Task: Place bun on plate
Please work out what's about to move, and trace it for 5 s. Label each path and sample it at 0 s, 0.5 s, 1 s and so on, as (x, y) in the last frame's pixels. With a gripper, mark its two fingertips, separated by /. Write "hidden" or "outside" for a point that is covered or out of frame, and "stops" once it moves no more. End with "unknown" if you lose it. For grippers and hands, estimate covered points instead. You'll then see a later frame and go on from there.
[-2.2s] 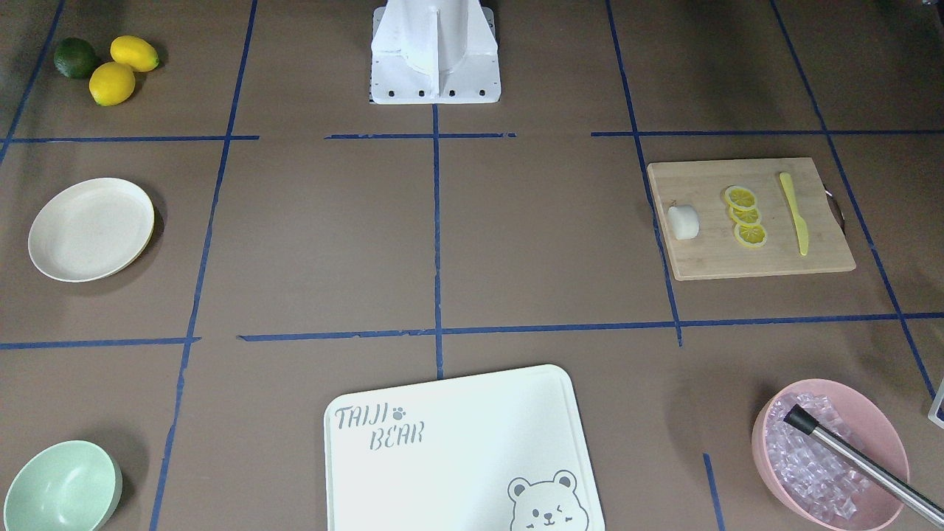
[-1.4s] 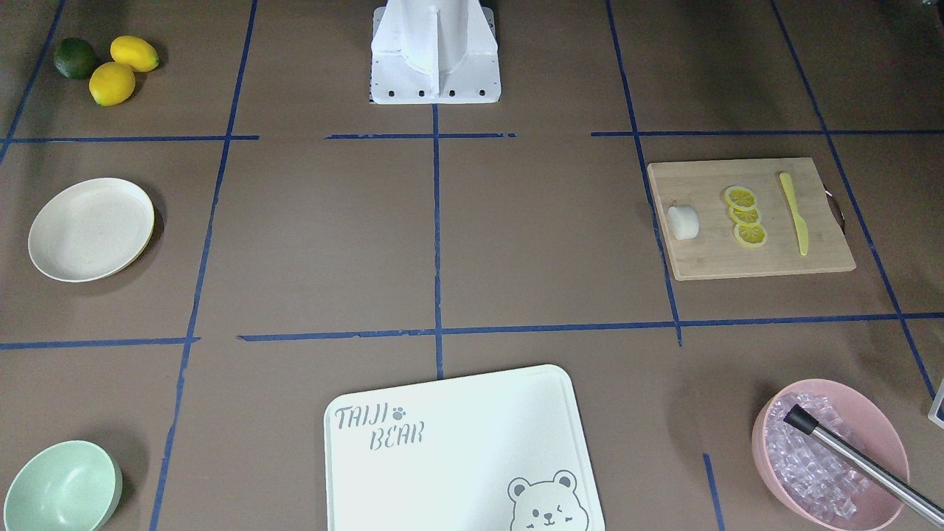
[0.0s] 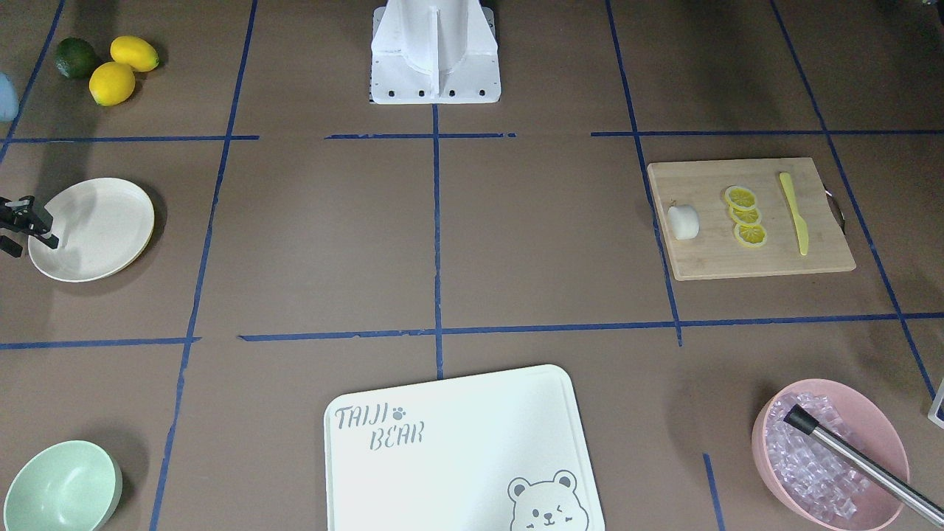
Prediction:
white round plate: (91, 229) (101, 229) (138, 246) (247, 267) (354, 265) (428, 255) (436, 250) (444, 245) stops
robot's right gripper: (58, 246)/(23, 254) (52, 247)/(45, 249) (82, 254)/(78, 255) (185, 281)/(182, 282) (313, 280)/(310, 280) (387, 255)/(385, 255) (399, 242)/(393, 244) (382, 251)/(340, 255) (267, 281)/(205, 290) (100, 293)/(29, 309) outside

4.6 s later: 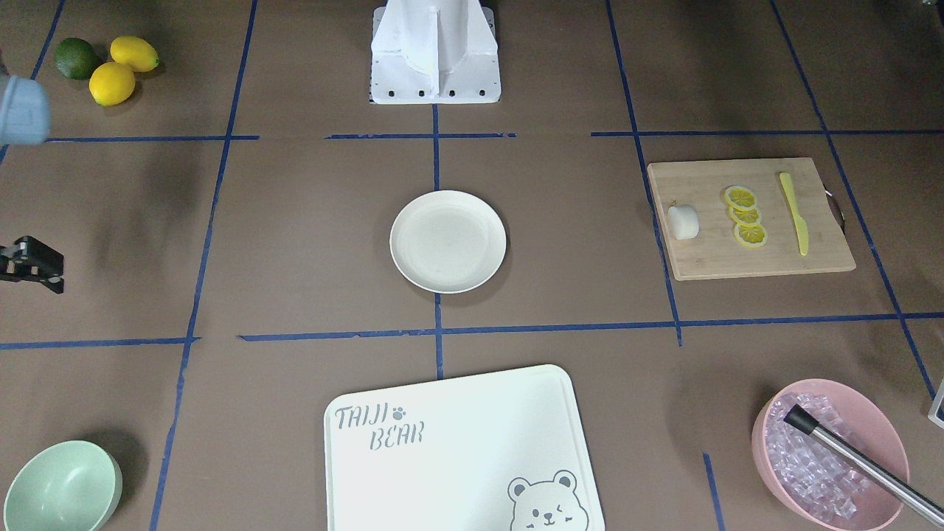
small white bun: (683, 221) (683, 221) (683, 221) (683, 221) (683, 221) (683, 221) (683, 221) (671, 224) (626, 229) (547, 235) (469, 241)
robot's left gripper: outside outside (906, 213)/(852, 199) (789, 219)/(736, 215) (720, 219)/(670, 218) (711, 219)/(662, 219) (704, 220)/(663, 220) (680, 221)/(672, 221) (636, 226)/(629, 226) (522, 233)/(512, 234) (452, 244)/(440, 247)
robot's right gripper: (67, 290)/outside outside outside stops

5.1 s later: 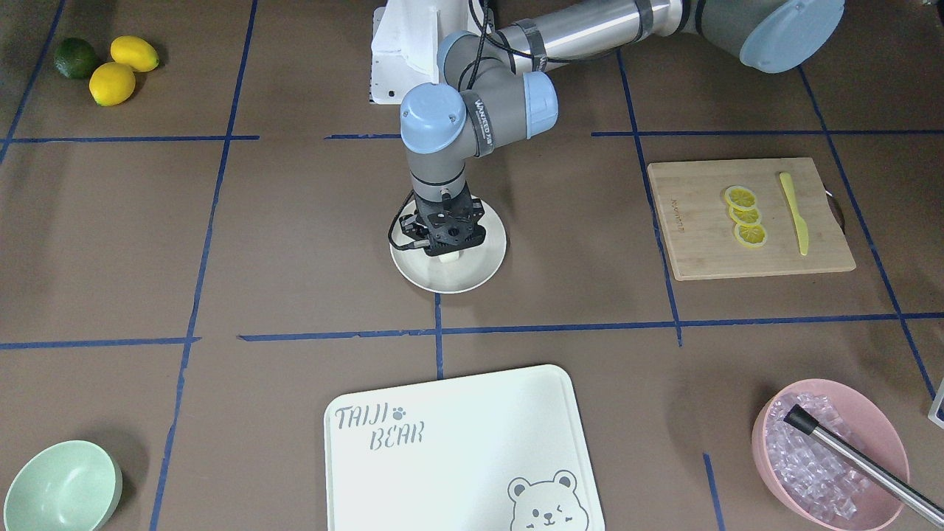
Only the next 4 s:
robot's left gripper: (451, 243)/(438, 246) (458, 237)/(425, 244) (488, 237)/(438, 245) (619, 224)/(567, 218) (842, 212)/(788, 198) outside/(922, 161) outside/(940, 154) stops

